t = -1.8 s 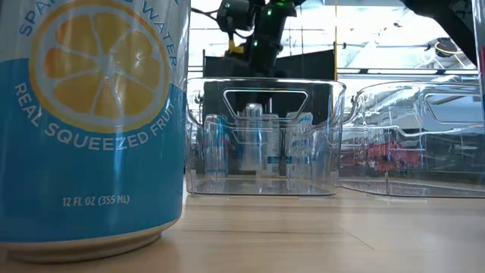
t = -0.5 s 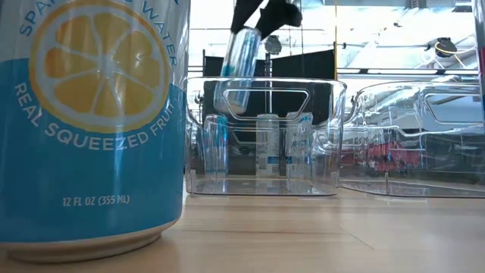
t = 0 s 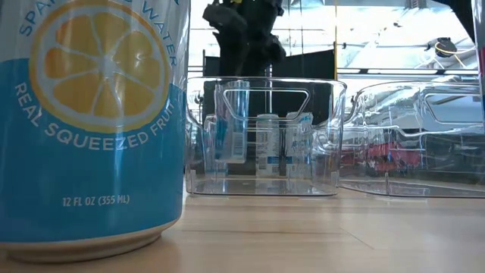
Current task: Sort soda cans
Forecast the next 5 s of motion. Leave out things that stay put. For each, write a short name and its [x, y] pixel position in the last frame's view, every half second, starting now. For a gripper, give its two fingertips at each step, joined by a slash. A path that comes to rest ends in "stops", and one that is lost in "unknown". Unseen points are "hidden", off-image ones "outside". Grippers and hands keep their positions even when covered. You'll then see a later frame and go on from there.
blue and silver Red Bull can: [232, 121] [231, 137] stops
robot's right gripper: [224, 84]/[239, 89] [221, 104]/[236, 107] [221, 104]/[236, 106] [219, 102]/[238, 106] [223, 70]/[242, 76] [209, 67]/[229, 76] [207, 69]/[230, 81] [202, 63]/[226, 76] [203, 66]/[227, 78] [205, 99]/[229, 108] [206, 114]/[231, 121]

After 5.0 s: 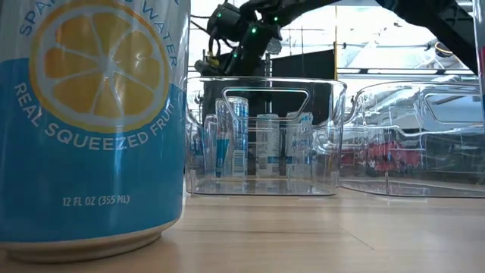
blue and silver Red Bull can: [216, 146] [216, 146] [223, 135] [256, 86] [306, 65] [335, 60] [313, 63] [280, 102] [273, 132] [271, 140] [271, 140]
robot's left gripper: [115, 59]/[125, 40] [115, 59]/[125, 40] [115, 59]/[125, 40] [117, 59]/[127, 38] [119, 57]/[129, 36] [118, 58]/[128, 36] [122, 56]/[133, 32] stops
robot's right gripper: [206, 114]/[231, 121] [204, 124]/[228, 130] [212, 123]/[228, 126] [248, 62]/[263, 65] [290, 39]/[305, 38] [334, 43]/[349, 43] [288, 15]/[300, 31] [268, 86]/[280, 92] [260, 115]/[272, 118] stops

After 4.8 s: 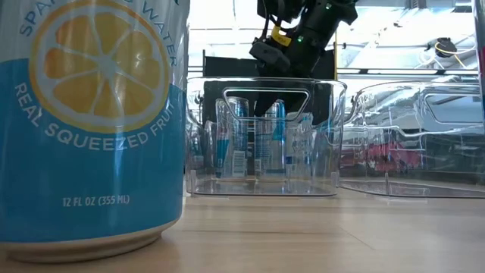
robot's right gripper: [258, 117]/[270, 121] [258, 114]/[274, 120] [266, 61]/[283, 71] [262, 45]/[280, 61] [264, 70]/[283, 77] [258, 101]/[276, 106] [260, 111]/[278, 115] [260, 127]/[277, 129] [261, 124]/[275, 126] [269, 67]/[282, 73] [328, 18]/[342, 23]

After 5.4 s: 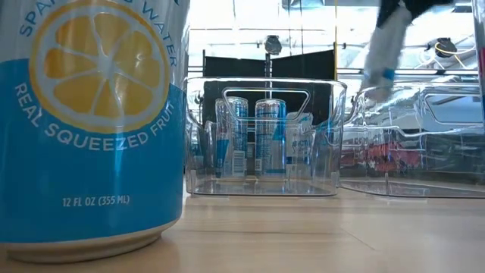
white Celsius can: [386, 55] [397, 95] [388, 119] [379, 135] [375, 135] stops
robot's right gripper: [379, 29]/[394, 37] [386, 66]/[402, 73] [367, 97]/[380, 98] [366, 107]/[380, 112] [364, 107]/[381, 113] [363, 106]/[383, 112] [334, 59]/[354, 71] [306, 77]/[328, 88] [295, 106]/[316, 114] [288, 110]/[309, 117] [285, 124]/[304, 128]

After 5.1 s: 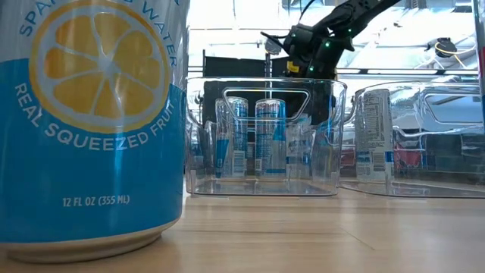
white Celsius can: [299, 145] [308, 142] [318, 93] [327, 64] [335, 73] [344, 99] [337, 123] [335, 132] stops
robot's right gripper: [284, 123]/[302, 127] [296, 121]/[311, 125] [308, 67]/[322, 78] [321, 26]/[331, 45] [324, 41]/[336, 58] [328, 68]/[341, 79] [323, 91]/[336, 100] [321, 101]/[336, 109] [321, 101]/[337, 110] [317, 69]/[334, 84] [330, 34]/[346, 59]

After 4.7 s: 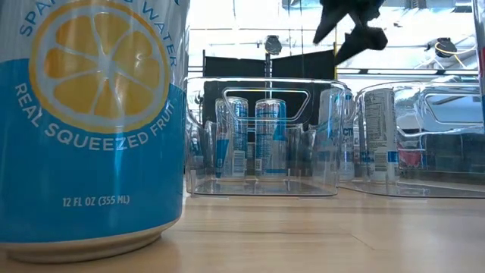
robot's left gripper: [125, 53]/[137, 26] [124, 53]/[135, 25] [124, 53]/[135, 25] [111, 42]/outside outside outside outside outside outside outside outside
robot's right gripper: [314, 45]/[331, 65] [341, 25]/[356, 52] outside/[397, 25] [389, 38]/[391, 73] [389, 37]/[386, 73] stops

